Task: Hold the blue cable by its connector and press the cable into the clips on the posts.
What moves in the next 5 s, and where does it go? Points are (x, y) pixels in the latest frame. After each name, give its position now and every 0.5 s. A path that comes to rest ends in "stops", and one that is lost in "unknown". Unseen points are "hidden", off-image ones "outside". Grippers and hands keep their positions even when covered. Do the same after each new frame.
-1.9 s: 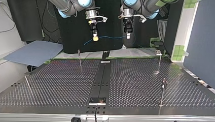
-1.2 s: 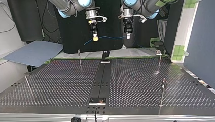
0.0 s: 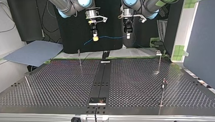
blue cable: (114, 38) (114, 38) (114, 38) (114, 38) (114, 38) (115, 37) (116, 34) (117, 36) (119, 38) (121, 41) (122, 44)
robot's left gripper: (128, 38) (128, 38) (128, 38) (128, 38) (128, 38) (128, 35) (128, 34) (128, 36) (134, 41) (138, 42) (144, 47)
robot's right gripper: (96, 39) (96, 39) (96, 39) (96, 39) (96, 39) (99, 35) (100, 30) (100, 33) (103, 38) (104, 43) (102, 44)

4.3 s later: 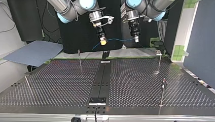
blue cable: (120, 40) (121, 43) (123, 45) (125, 50) (128, 54) (130, 57) (131, 61) (131, 65) (131, 68) (130, 70) (130, 70)
robot's left gripper: (137, 41) (141, 45) (149, 49) (161, 54) (163, 60) (167, 63) (174, 73) (175, 76) (176, 80) (174, 83) (176, 85)
robot's right gripper: (104, 42) (102, 44) (100, 46) (102, 50) (106, 53) (107, 57) (105, 60) (105, 64) (103, 65) (102, 66) (100, 67)

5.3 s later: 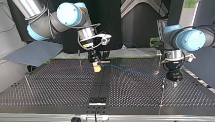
blue cable: (129, 70) (129, 73) (128, 79) (129, 79) (128, 79) (128, 79) (128, 79) (129, 76) (130, 74) (129, 71) (127, 68)
robot's left gripper: (175, 86) (177, 91) (178, 92) (179, 92) (177, 91) (177, 91) (175, 85) (178, 80) (177, 74) (179, 69) (170, 71)
robot's right gripper: (99, 67) (94, 71) (93, 75) (93, 75) (92, 76) (93, 75) (91, 76) (94, 72) (94, 71) (99, 68) (100, 67)

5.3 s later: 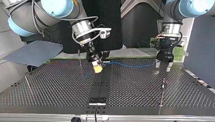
blue cable: (126, 65) (121, 63) (118, 61) (120, 62) (123, 64) (126, 66) (128, 67) (128, 67) (128, 66) (125, 65) (120, 62)
robot's left gripper: (163, 68) (147, 63) (138, 59) (142, 62) (153, 68) (165, 72) (169, 72) (164, 73) (164, 73) (163, 72) (147, 64)

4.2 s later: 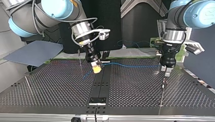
blue cable: (128, 66) (123, 64) (118, 62) (113, 61) (111, 61) stops
robot's left gripper: (165, 72) (157, 69) (140, 61) (121, 51) (115, 52) (123, 57) (120, 54) (119, 56) (118, 62) (113, 63) (115, 64)

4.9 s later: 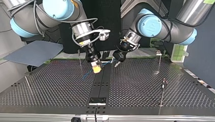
blue cable: (110, 62) (112, 62) (114, 62) (117, 61) (123, 58) (130, 59) (138, 65) (140, 70) (138, 71) (135, 74) (133, 76)
robot's left gripper: (114, 64) (116, 65) (127, 65) (136, 63) (145, 59) (160, 61) (179, 67) (185, 74) (181, 78) (177, 82) (177, 89)
robot's right gripper: (98, 68) (99, 67) (99, 67) (101, 66) (105, 63) (110, 62) (112, 67) (111, 69) (109, 71) (106, 71) (103, 73)

